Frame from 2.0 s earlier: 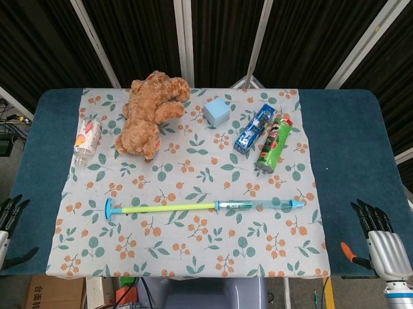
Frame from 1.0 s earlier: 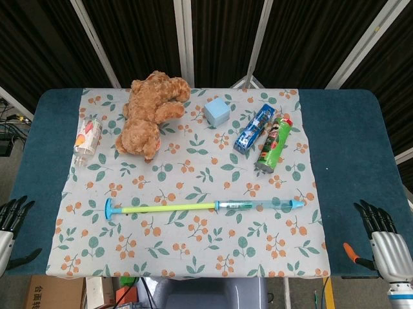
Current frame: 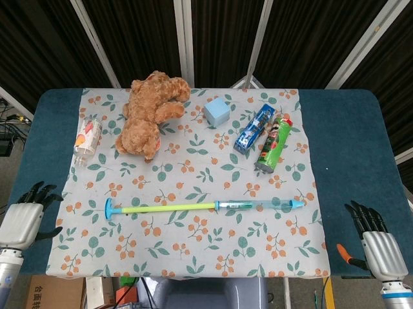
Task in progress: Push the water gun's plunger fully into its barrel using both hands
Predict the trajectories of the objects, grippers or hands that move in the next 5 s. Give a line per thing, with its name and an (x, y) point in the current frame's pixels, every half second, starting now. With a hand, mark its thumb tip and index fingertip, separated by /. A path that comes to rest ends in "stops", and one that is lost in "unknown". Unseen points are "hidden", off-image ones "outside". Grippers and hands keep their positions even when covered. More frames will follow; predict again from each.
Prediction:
left robot hand: (62, 228)/(63, 199) (96, 221)/(98, 199) (115, 216)/(116, 200) (119, 216)/(120, 203) (118, 216)/(120, 203) (119, 216)/(121, 205) (121, 216)/(123, 206) (123, 214)/(125, 204) stops
right robot hand: (338, 245)/(345, 205) (337, 245)/(344, 205) (336, 245)/(344, 205) (336, 245)/(343, 205) (336, 245)/(343, 205) (336, 245)/(344, 205) (335, 245)/(343, 205) (304, 236)/(304, 195) (279, 223)/(275, 186) (277, 219)/(273, 188) (293, 215)/(291, 196)

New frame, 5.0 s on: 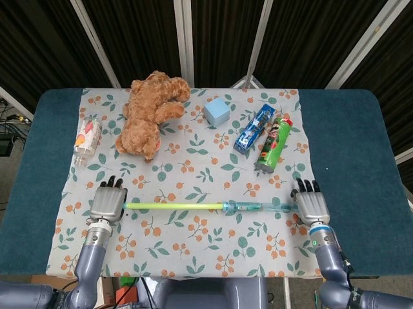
blue and yellow-green water gun: (211, 206) (210, 205) (209, 206) (210, 207) (211, 207) (210, 208) (204, 209) (205, 211) (209, 211) (210, 211) (210, 216)
left robot hand: (123, 211)/(125, 201) (121, 209)/(123, 200) (121, 210)/(123, 201) (122, 211)/(124, 202) (129, 213)/(131, 203) (137, 214)/(139, 204) (142, 214)/(144, 204) (150, 216)/(152, 205) (157, 216)/(158, 207) (162, 217)/(164, 207) (162, 222)/(164, 208)
right robot hand: (294, 215)/(292, 196) (297, 216)/(296, 200) (297, 216)/(296, 202) (295, 215)/(294, 203) (290, 212)/(289, 201) (281, 213)/(279, 202) (269, 216)/(266, 205) (263, 216)/(260, 205) (262, 216)/(259, 205) (259, 217)/(257, 207) (261, 219)/(257, 207)

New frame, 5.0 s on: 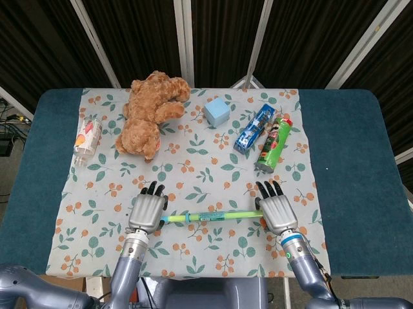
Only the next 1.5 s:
left robot hand: (163, 222)/(165, 209) (150, 222)/(157, 191) (112, 228)/(116, 184) (62, 253)/(60, 204)
right robot hand: (261, 220)/(257, 209) (264, 217)/(256, 185) (288, 225)/(286, 187) (325, 243)/(328, 202)

